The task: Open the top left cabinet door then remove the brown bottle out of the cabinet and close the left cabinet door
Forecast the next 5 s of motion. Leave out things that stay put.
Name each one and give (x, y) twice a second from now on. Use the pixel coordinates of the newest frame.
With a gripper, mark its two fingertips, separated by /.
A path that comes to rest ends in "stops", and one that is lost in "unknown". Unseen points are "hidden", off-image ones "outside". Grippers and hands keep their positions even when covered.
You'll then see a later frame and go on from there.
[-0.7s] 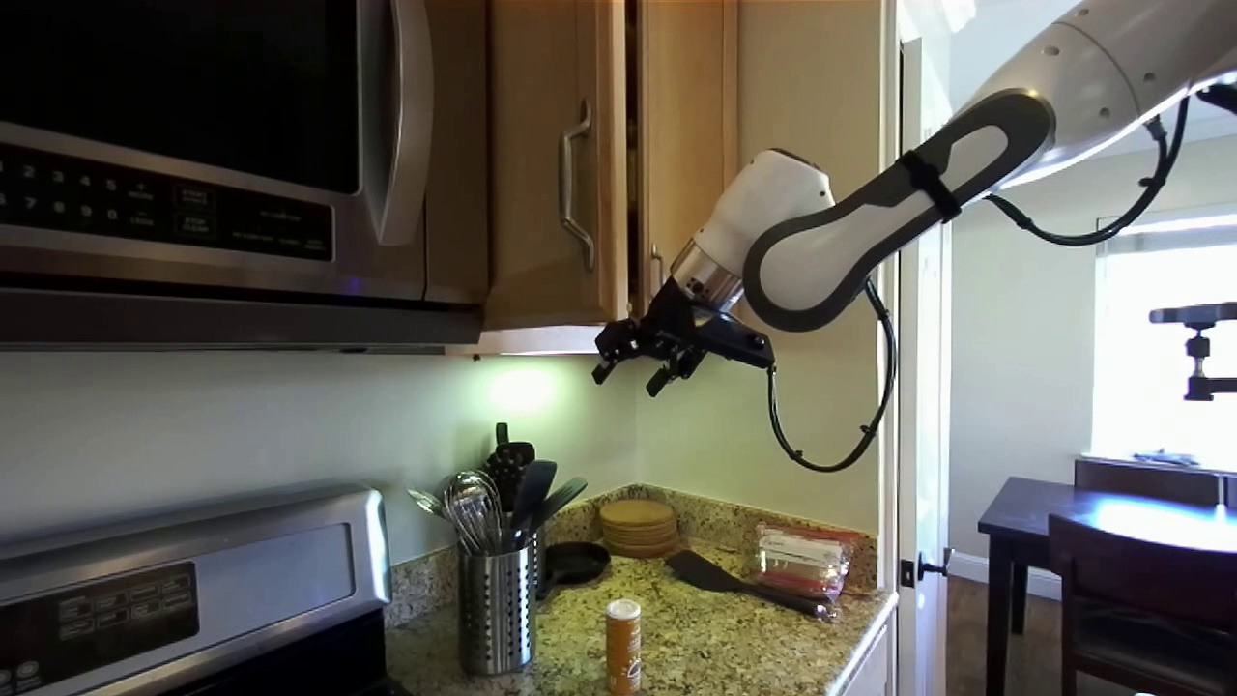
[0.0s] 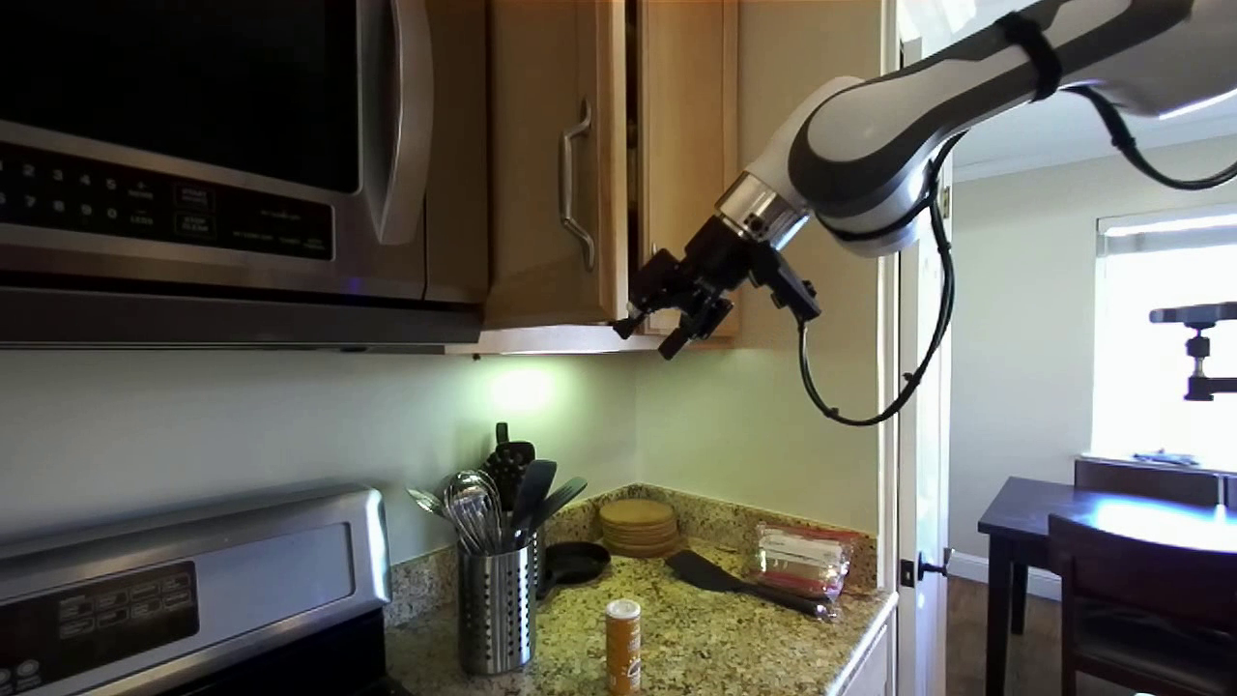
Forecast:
wooden cabinet door with metal handle: (557, 160) (557, 160) (557, 160) (557, 160) (557, 160) (560, 161) (576, 162) (597, 163) (618, 164) stops
gripper: (661, 354)/(621, 336) (706, 304)/(678, 281) (712, 256)/(699, 220) (697, 228)/(700, 176) (651, 192)/(644, 138) (610, 204)/(591, 164) (618, 216)/(596, 196) (655, 218)/(634, 211) (730, 232)/(708, 234) (750, 247)/(725, 249) (747, 247)/(725, 253)

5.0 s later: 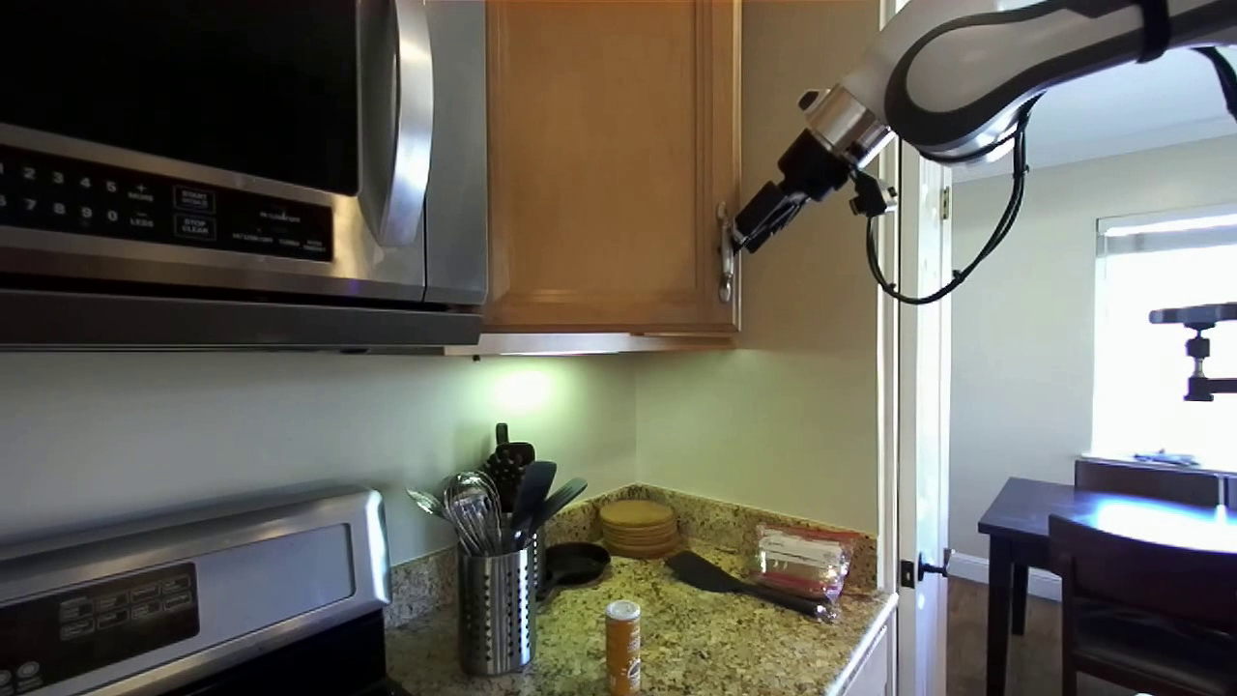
wooden cabinet door with metal handle: (613, 164) (609, 164) (604, 165) (598, 166) (594, 166) (591, 166) (587, 166) (581, 166) (568, 165) stops
gripper: (747, 247)/(725, 253) (746, 254)/(723, 260) (748, 261)/(725, 269) (775, 259)/(758, 274) (764, 253)/(756, 257) (723, 245)/(723, 245) (678, 257)/(678, 257) (656, 279)/(655, 279) (635, 282)/(634, 283) (636, 296)/(630, 297) (697, 338)/(677, 345)

